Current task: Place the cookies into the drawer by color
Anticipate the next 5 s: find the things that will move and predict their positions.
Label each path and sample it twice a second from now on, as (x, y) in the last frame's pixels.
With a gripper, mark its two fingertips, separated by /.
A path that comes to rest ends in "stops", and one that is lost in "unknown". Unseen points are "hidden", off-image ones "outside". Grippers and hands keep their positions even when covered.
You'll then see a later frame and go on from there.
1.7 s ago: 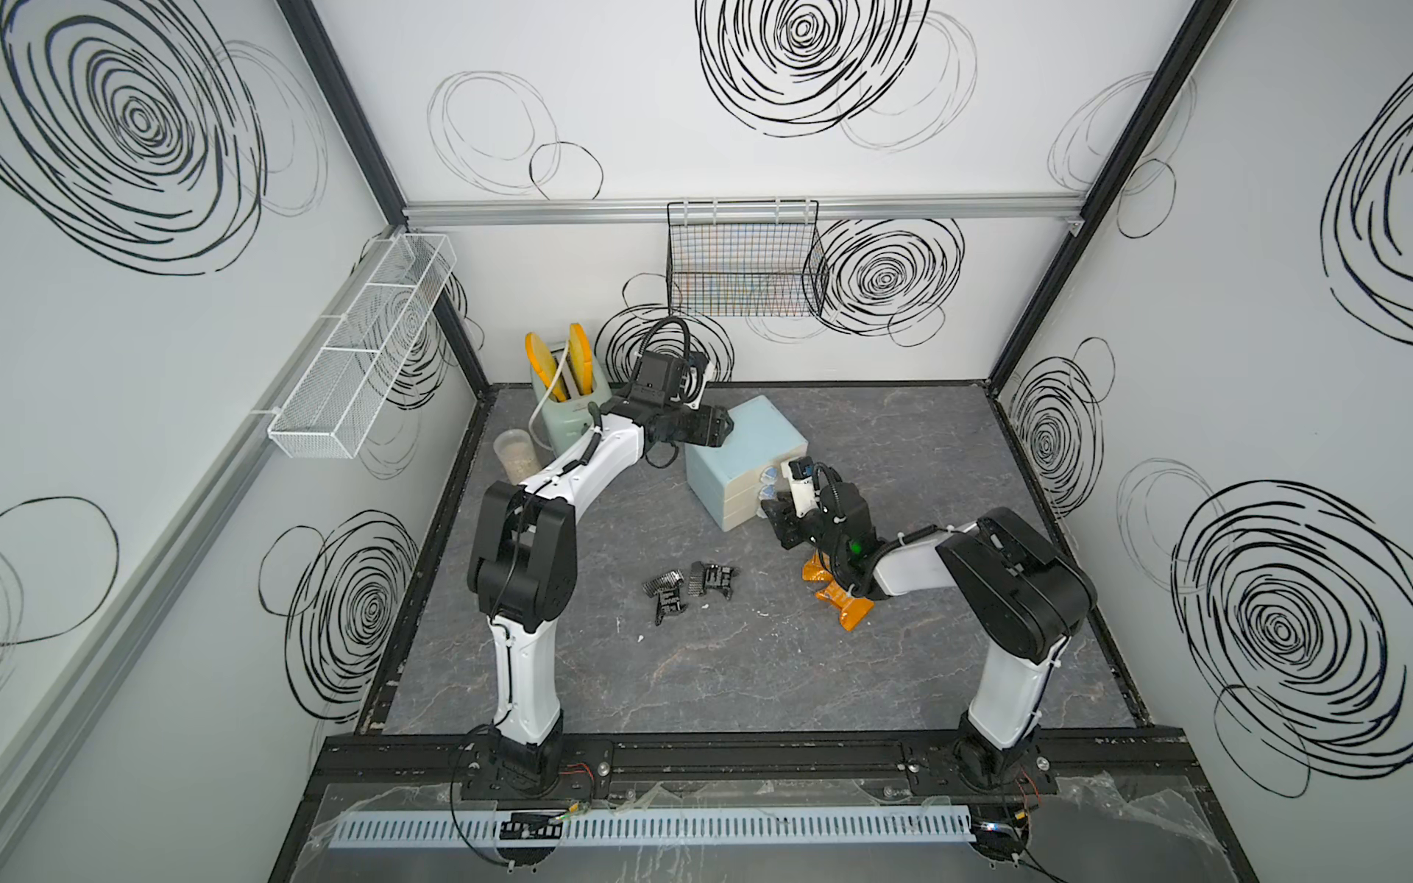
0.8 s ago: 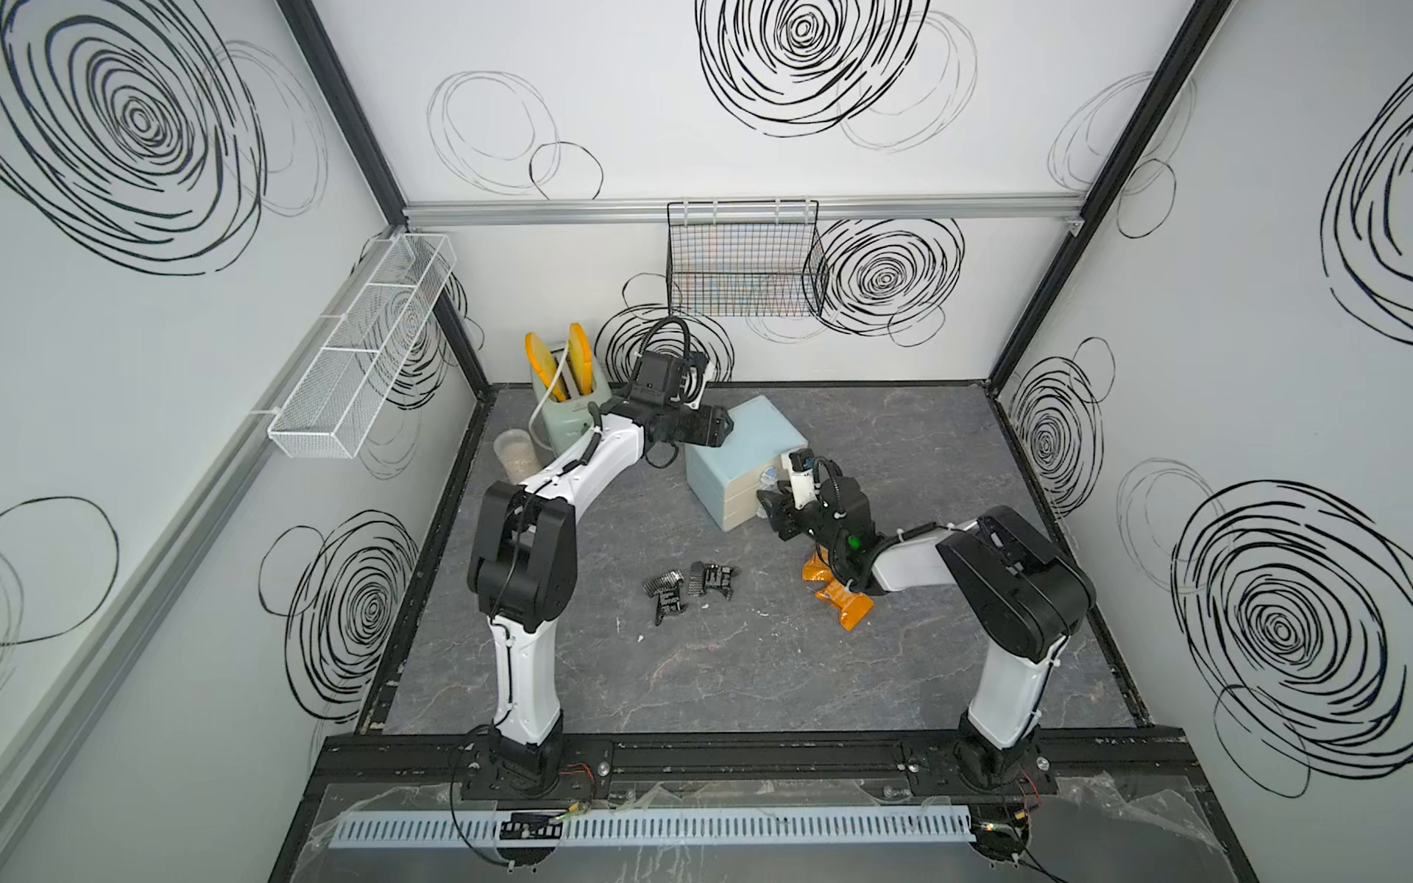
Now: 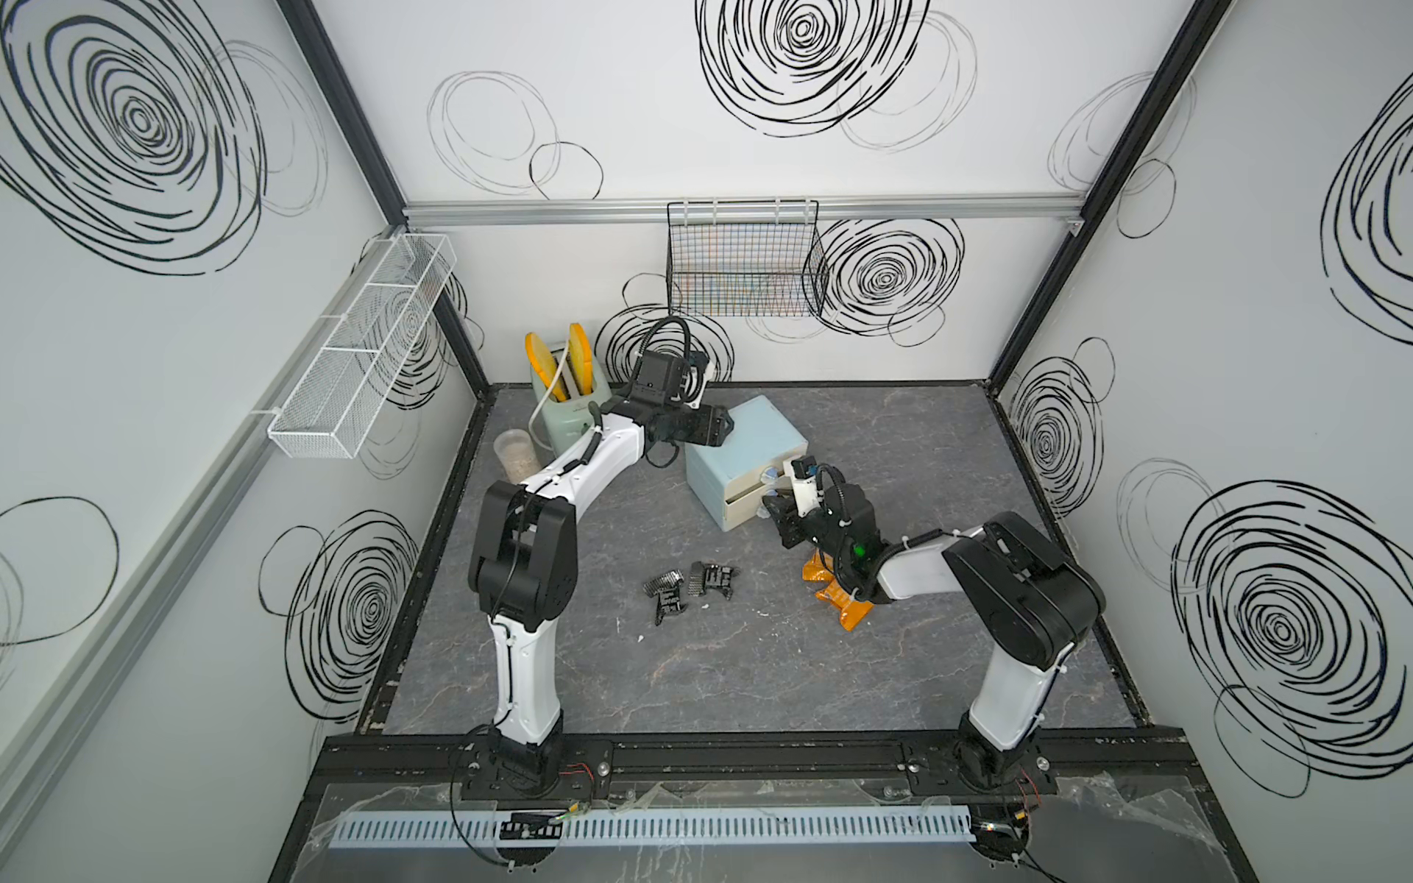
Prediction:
robot's left gripper: (703, 422)/(734, 427) (703, 422)/(734, 427) (703, 421)/(734, 427) (703, 421)/(734, 427) (703, 421)/(735, 426) (704, 421)/(735, 426) (703, 421)/(735, 426) (700, 422)/(740, 428) (653, 437)/(700, 442) (619, 522)/(668, 517) (623, 586)/(671, 580)
robot's right gripper: (766, 497)/(777, 492) (774, 507)/(784, 502) (778, 515)/(789, 510) (782, 519)/(792, 514) (785, 524)/(795, 519) (786, 525)/(796, 521) (787, 526)/(797, 521) (784, 530)/(814, 518) (806, 527)/(843, 514) (837, 527)/(874, 518) (844, 533)/(881, 525)

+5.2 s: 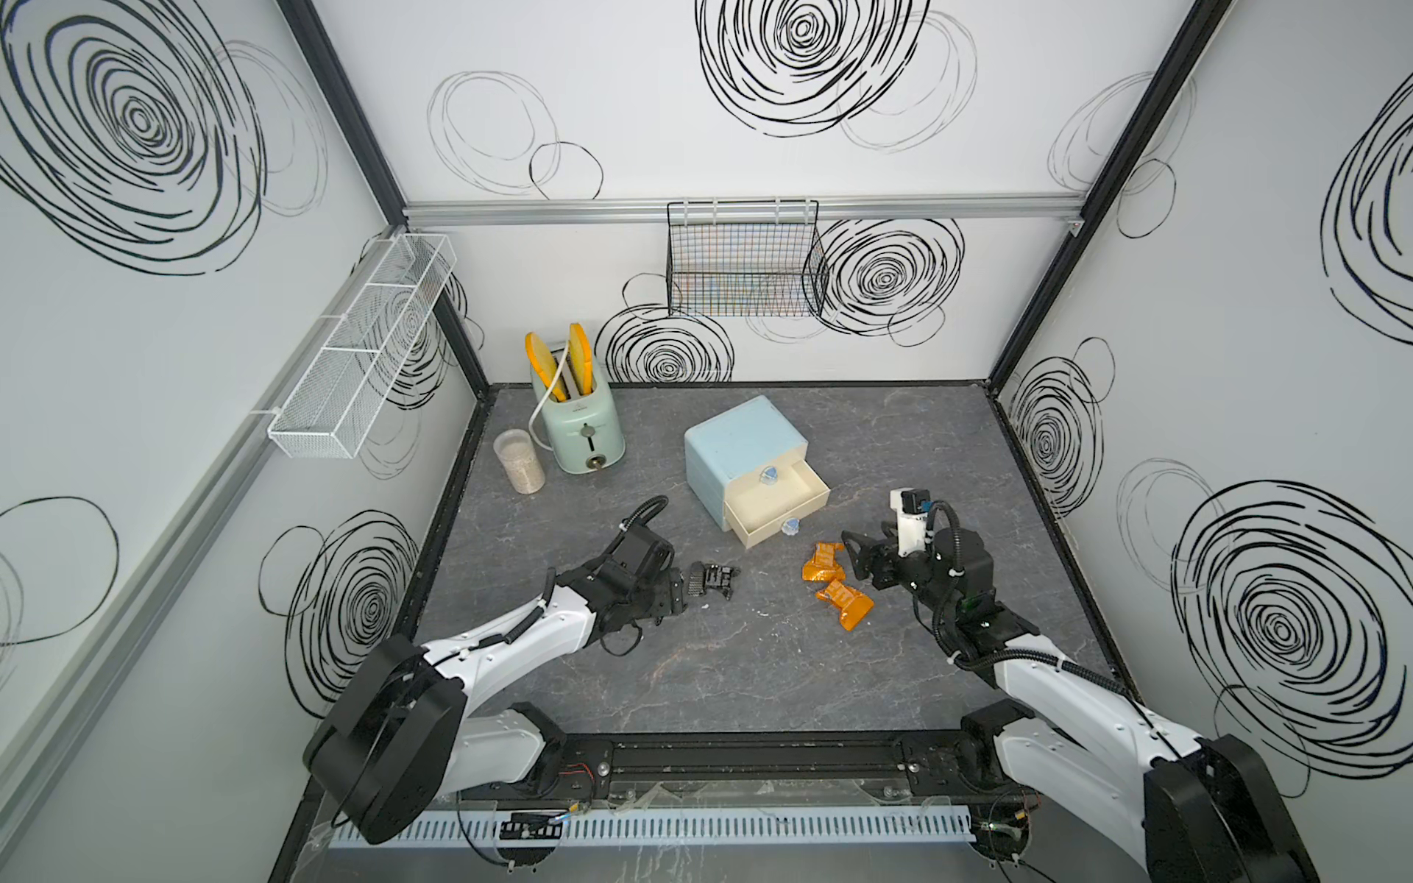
black cookie packet: (667, 596) (667, 596) hidden hidden (707, 561) (741, 562) (770, 563) (776, 560) (781, 540) (792, 506) (806, 485)
robot's left gripper: (631, 594)/(676, 589) (648, 598)/(684, 594) (656, 601)/(682, 599) (658, 597)/(676, 598) (703, 554)/(721, 562) (738, 573)/(753, 587) (746, 571)/(761, 586) (754, 570)/(769, 585) (743, 546)/(773, 571) (677, 520)/(715, 537) (668, 524)/(705, 539)
robot's right gripper: (843, 534)/(881, 526) (844, 535)/(882, 527) (845, 537)/(882, 529) (843, 540)/(880, 531) (816, 540)/(840, 524) (787, 557)/(799, 541) (777, 565)/(784, 555) (774, 560)/(776, 557) (787, 540)/(787, 539) (811, 485)/(812, 484) (826, 467)/(827, 467)

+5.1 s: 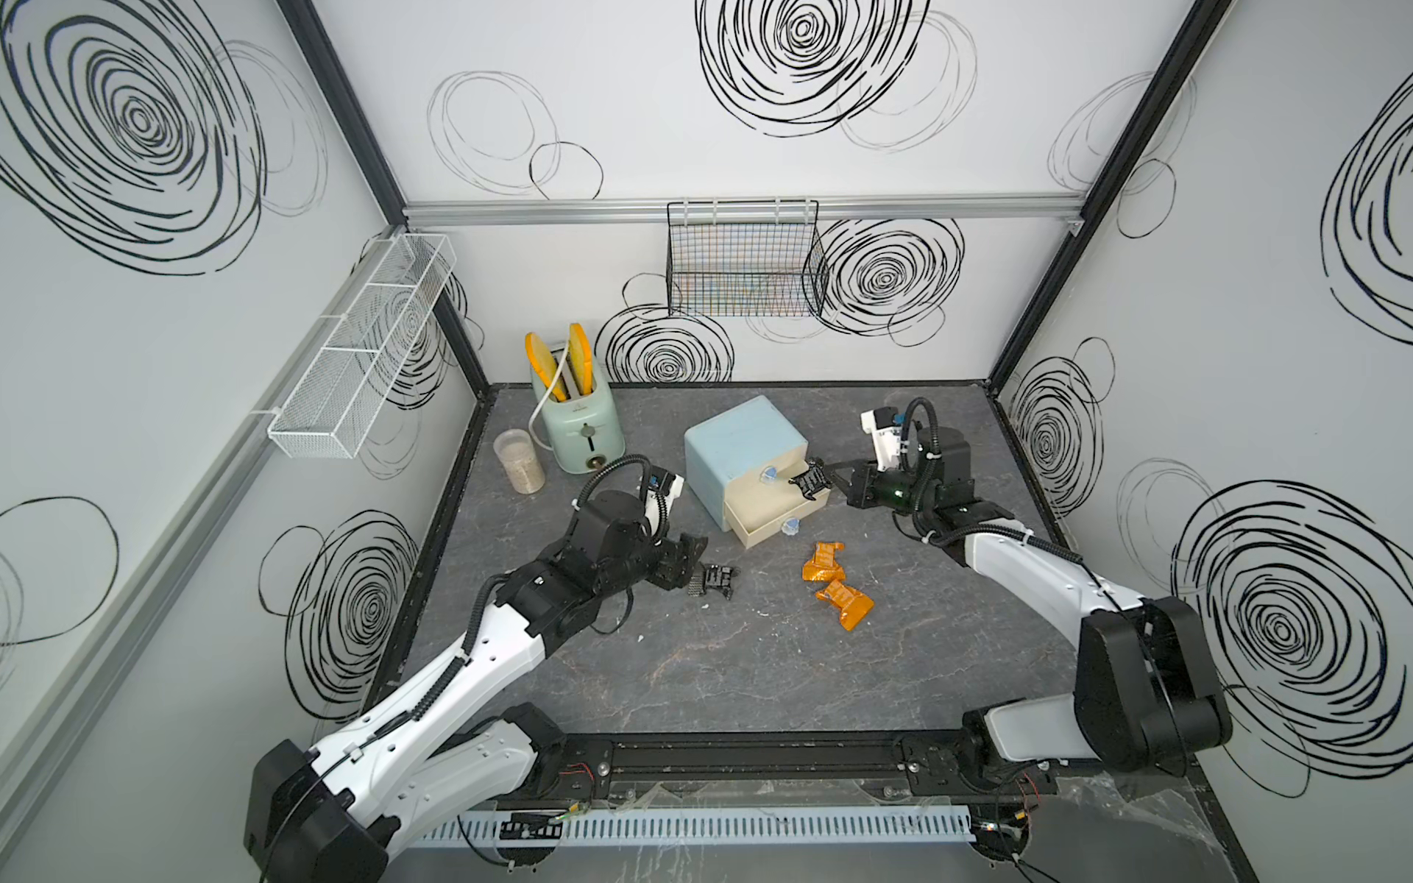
robot's left gripper: (668, 526)/(705, 540) (667, 527)/(703, 541) (666, 526)/(702, 540) (665, 526)/(701, 540) (666, 528)/(703, 541) (677, 564)/(707, 571) (710, 594)/(721, 594) (703, 604)/(715, 603) (689, 574)/(701, 572) (685, 558)/(708, 556) (690, 561)/(735, 567)
robot's right gripper: (825, 469)/(826, 469) (821, 469)/(822, 469) (816, 471)/(817, 471) (813, 474)/(816, 475) (809, 473)/(824, 474) (834, 467)/(856, 465) (846, 482)/(868, 481) stops

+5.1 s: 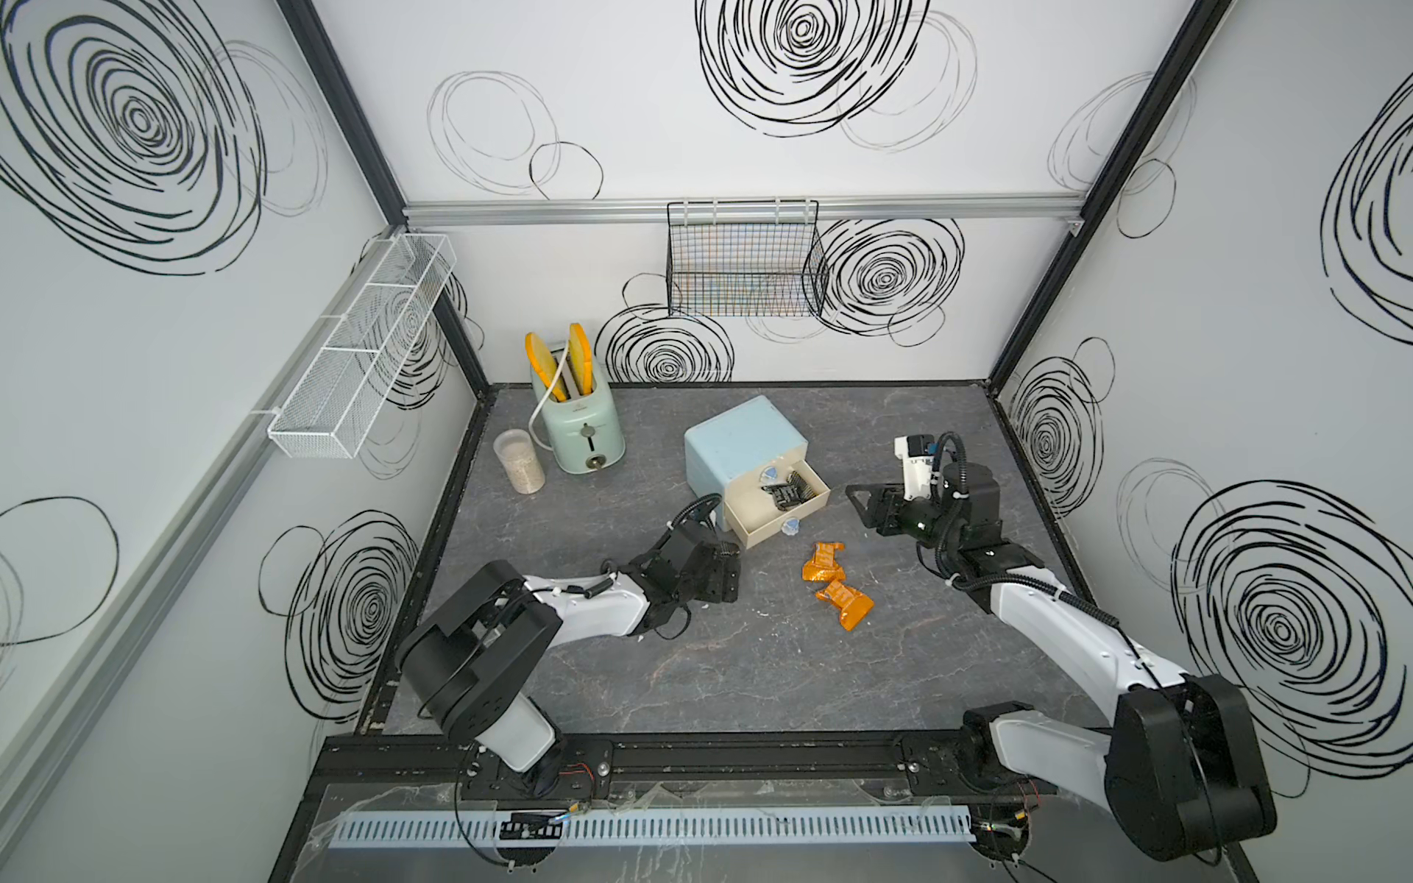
black cookie packet: (720, 572) hidden hidden hidden (744, 563) (751, 559) (759, 555) (767, 540) (771, 512) (771, 499) (764, 499)
robot's left gripper: (693, 563)/(738, 569) (703, 560)/(739, 566) (697, 562)/(724, 568) (699, 577)/(719, 585) (718, 570)/(737, 583) (732, 554)/(750, 569) (740, 560)/(757, 576) (721, 541)/(763, 575) (655, 507)/(702, 522) stops
robot's right gripper: (847, 489)/(870, 488) (849, 494)/(872, 493) (851, 494)/(874, 493) (843, 501)/(863, 499) (801, 540)/(814, 534) (765, 558)/(775, 551) (759, 557)/(764, 553) (762, 549)/(762, 548) (788, 500)/(789, 500) (785, 494)/(785, 494) (777, 492)/(778, 492)

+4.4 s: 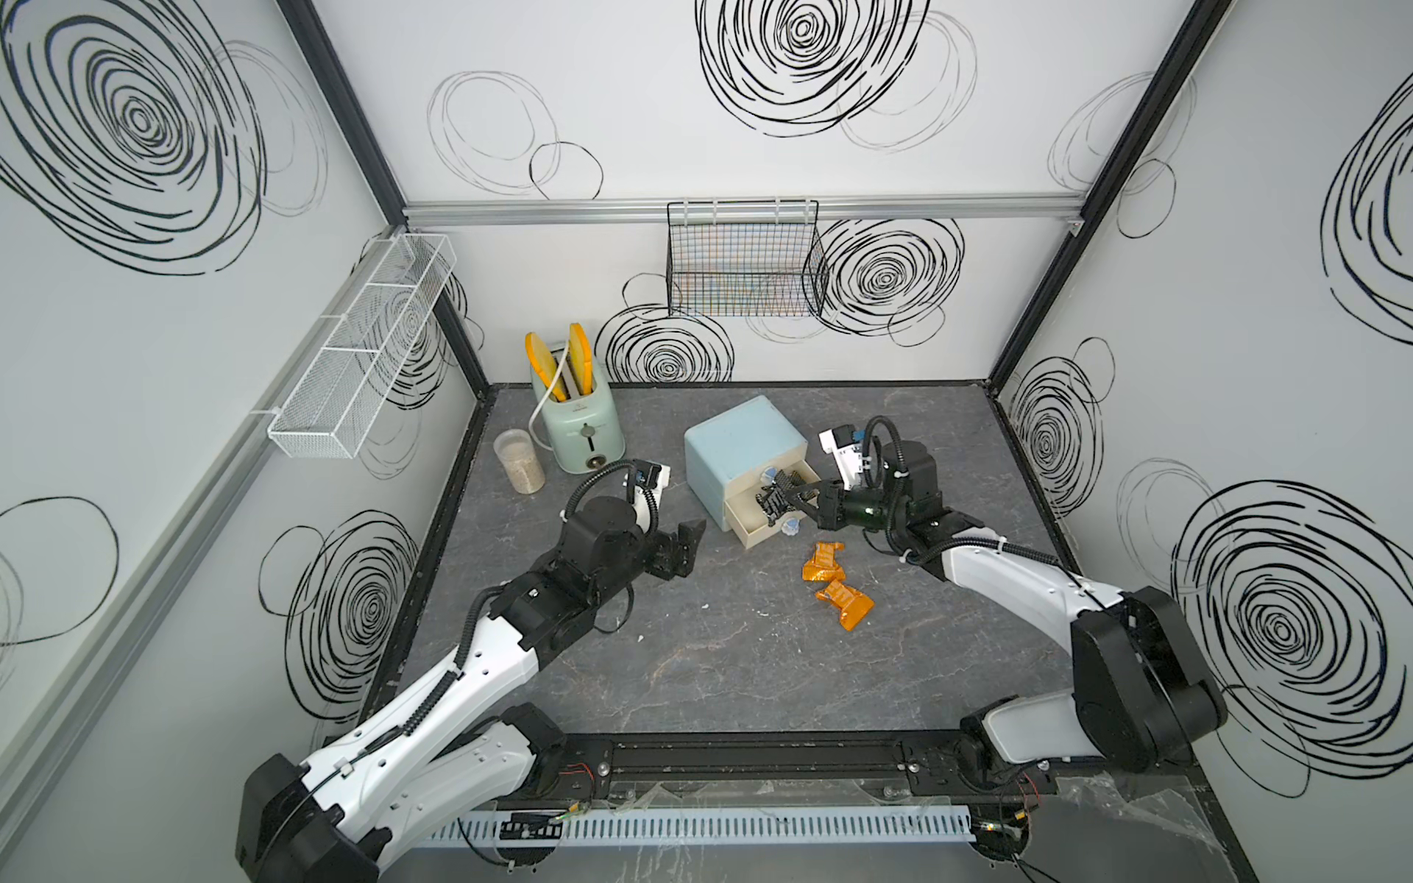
robot's left gripper: (655, 508)/(702, 522) (659, 512)/(705, 526) (662, 514)/(707, 529) (663, 516)/(709, 531) (664, 516)/(709, 532) (667, 520)/(712, 533) (676, 457)/(720, 461) (690, 422)/(731, 426) stops
robot's right gripper: (786, 494)/(787, 494) (778, 493)/(779, 493) (773, 496)/(774, 496) (767, 502)/(769, 502) (764, 499)/(776, 499) (780, 491)/(800, 486) (787, 525)/(808, 520) (784, 537)/(805, 533) (777, 535)/(796, 531) (771, 528)/(786, 526) (761, 536)/(774, 534)

